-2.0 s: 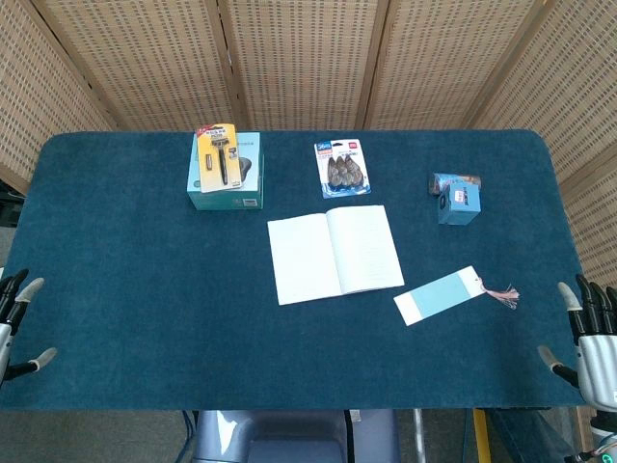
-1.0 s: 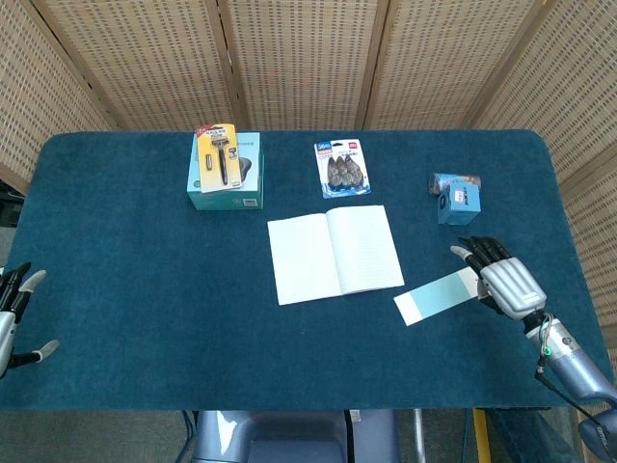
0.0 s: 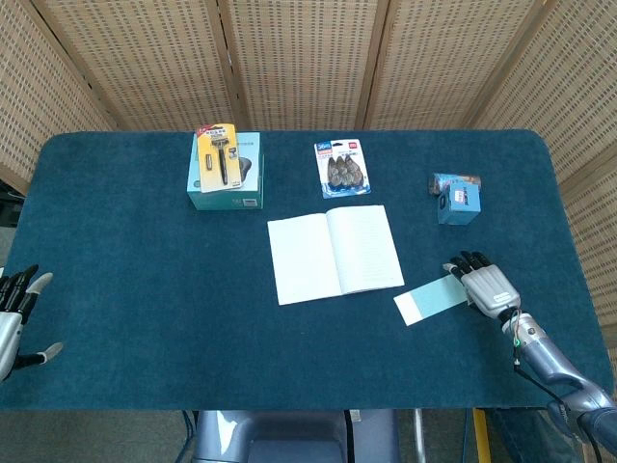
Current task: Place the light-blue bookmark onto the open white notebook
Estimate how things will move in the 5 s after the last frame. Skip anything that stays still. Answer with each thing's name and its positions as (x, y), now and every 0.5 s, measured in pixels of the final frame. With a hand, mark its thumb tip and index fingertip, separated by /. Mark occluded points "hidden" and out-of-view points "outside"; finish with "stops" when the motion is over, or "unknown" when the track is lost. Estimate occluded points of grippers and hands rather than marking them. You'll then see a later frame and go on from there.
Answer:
light-blue bookmark with pink tassel: (443, 295) (445, 296) (456, 302) (464, 309) stops
right robot hand: (469, 294)/(443, 266) (472, 298)/(449, 272) (488, 304)/(466, 280) (498, 316)/(476, 285) (487, 321)/(466, 270) (469, 324)/(447, 284) (462, 326)/(439, 288) (463, 327)/(439, 290) stops

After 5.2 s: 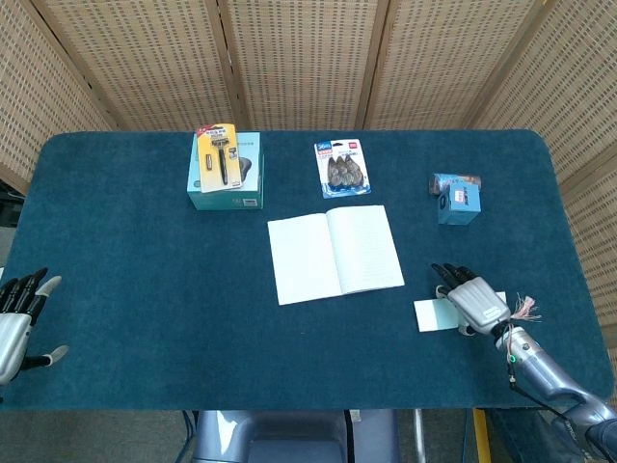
light-blue bookmark with pink tassel: (464, 311) (465, 300) (420, 254) (341, 224) (305, 228) (302, 237) (315, 242) (318, 254) (317, 259) stops
left robot hand: (67, 347)/(61, 278) (66, 346)/(59, 277) (61, 340)/(51, 271) (55, 334)/(42, 265) (54, 333)/(41, 264) (56, 332)/(44, 264) (57, 331)/(45, 263) (59, 332)/(48, 263) (61, 332)/(51, 264) (63, 333)/(54, 264) (65, 333)/(57, 265)
right robot hand: (460, 327)/(438, 294) (461, 316)/(439, 282) (423, 273)/(391, 243) (343, 225)/(310, 206) (321, 239)/(267, 226) (319, 243)/(266, 240) (333, 249)/(282, 249) (342, 248)/(290, 247) (342, 251)/(301, 236) (341, 255)/(316, 227) (347, 257)/(332, 233)

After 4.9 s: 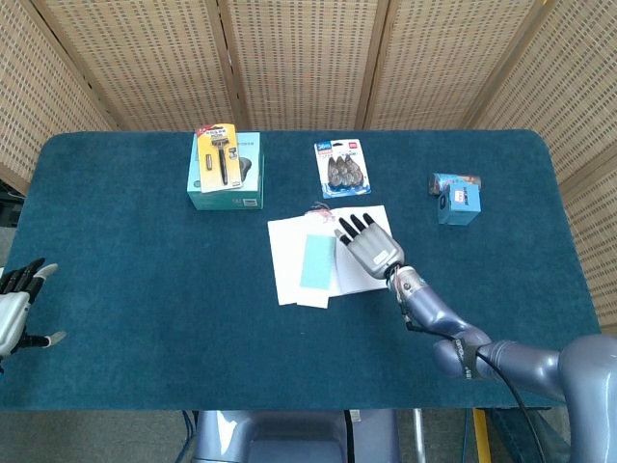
right robot hand: (350, 256)/(335, 231) (341, 263)/(324, 239) (344, 264)/(331, 239) (337, 265)/(324, 240) (328, 263)/(316, 239) (320, 265)/(306, 241) (321, 272)/(301, 251) (323, 302)/(299, 287) (324, 313)/(302, 301) (332, 308)/(310, 295) (343, 303)/(321, 289)

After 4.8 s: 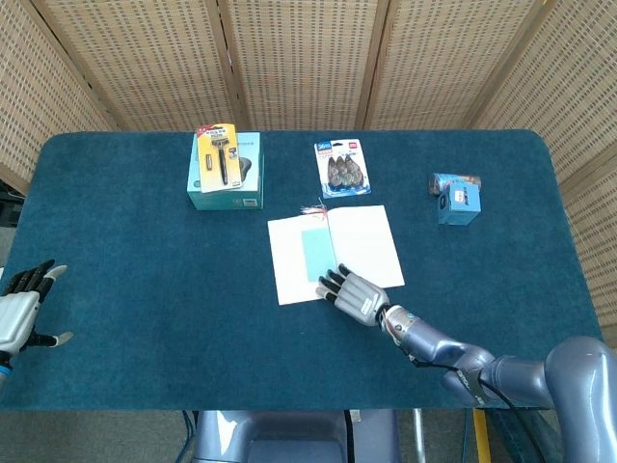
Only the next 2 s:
right robot hand: (338, 303)/(317, 289) (349, 302)/(328, 287) (350, 302)/(329, 287) (347, 297)/(324, 279) (456, 290)/(443, 231)

